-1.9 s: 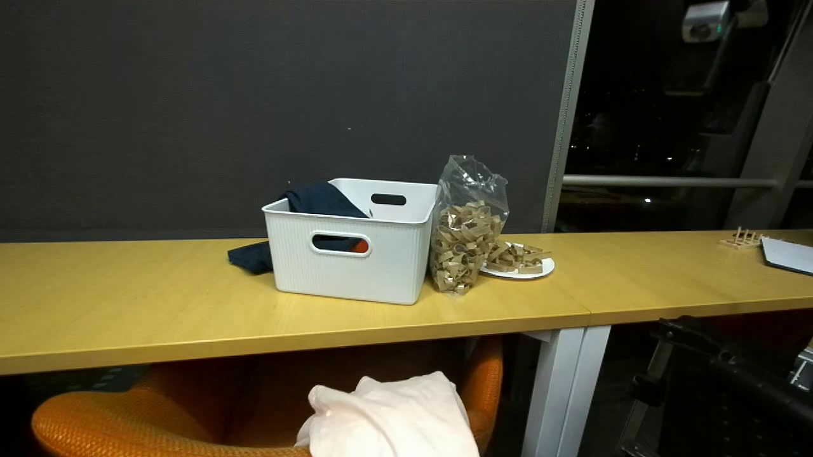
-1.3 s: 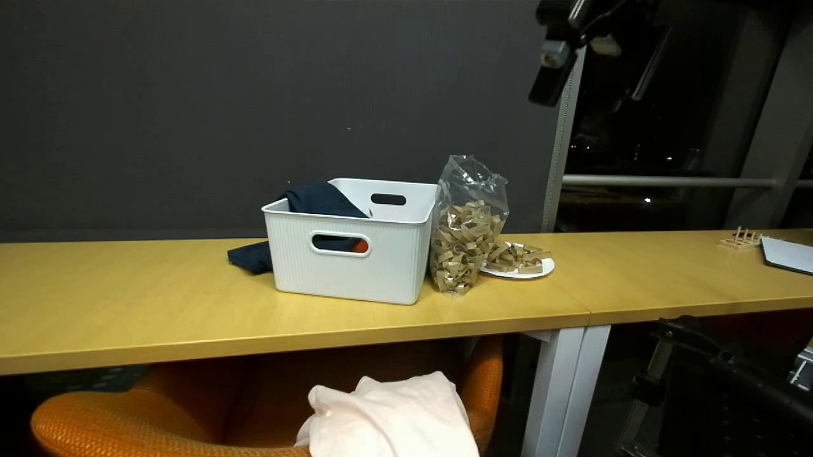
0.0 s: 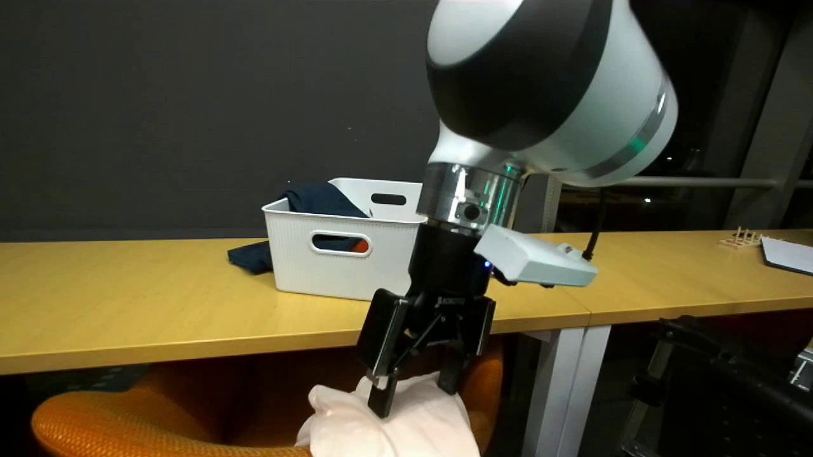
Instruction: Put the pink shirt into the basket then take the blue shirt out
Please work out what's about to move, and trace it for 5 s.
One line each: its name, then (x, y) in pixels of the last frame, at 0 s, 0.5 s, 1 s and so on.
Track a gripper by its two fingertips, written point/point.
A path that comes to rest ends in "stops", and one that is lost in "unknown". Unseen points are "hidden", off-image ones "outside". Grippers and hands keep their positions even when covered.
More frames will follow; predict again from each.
pink shirt: (387, 423) (389, 429) (390, 429) (373, 365) (360, 270) (372, 197) (398, 170) (391, 187) (351, 217) (338, 235) (337, 245)
gripper: (443, 390)/(380, 411) (410, 412)/(367, 428) (380, 413)/(372, 415) (356, 343)/(349, 344) (354, 213)/(349, 212) (374, 141)/(369, 140) (403, 114)/(399, 114) (387, 157)/(383, 156) (344, 169)/(336, 168) (356, 162)/(321, 158) (369, 150)/(327, 144)

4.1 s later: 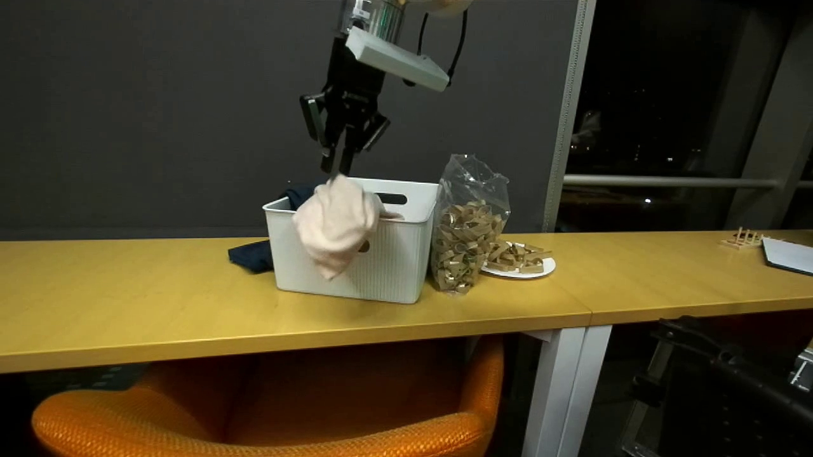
pink shirt: (339, 225) (337, 239) (337, 245) stops
gripper: (344, 173)/(328, 171) (362, 152)/(322, 146) (366, 162)/(324, 158) (364, 196)/(326, 203) (349, 200)/(313, 215) (341, 190)/(308, 209) (335, 195)/(319, 204) (320, 191)/(306, 198) (317, 189)/(282, 203) (312, 195)/(284, 206) (304, 212)/(298, 215)

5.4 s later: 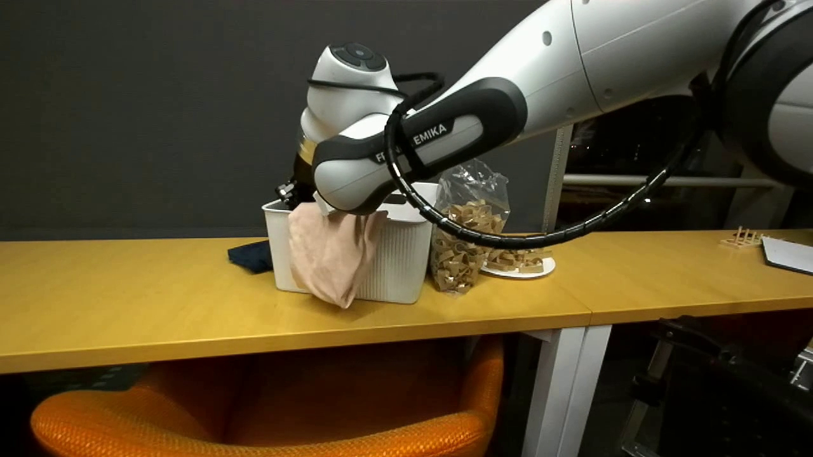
dark blue shirt: (306, 228) (304, 224) (292, 208) (233, 176) (156, 166) (74, 276) (90, 302) (190, 269) (245, 260) (146, 327) (129, 393)
gripper: (302, 208)/(301, 209) (304, 182)/(303, 182) (294, 124)/(293, 124) (258, 53)/(256, 53) outside outside (77, 111)/(72, 110) (219, 77)/(216, 77) (242, 86)/(240, 86) (69, 175)/(63, 175) outside

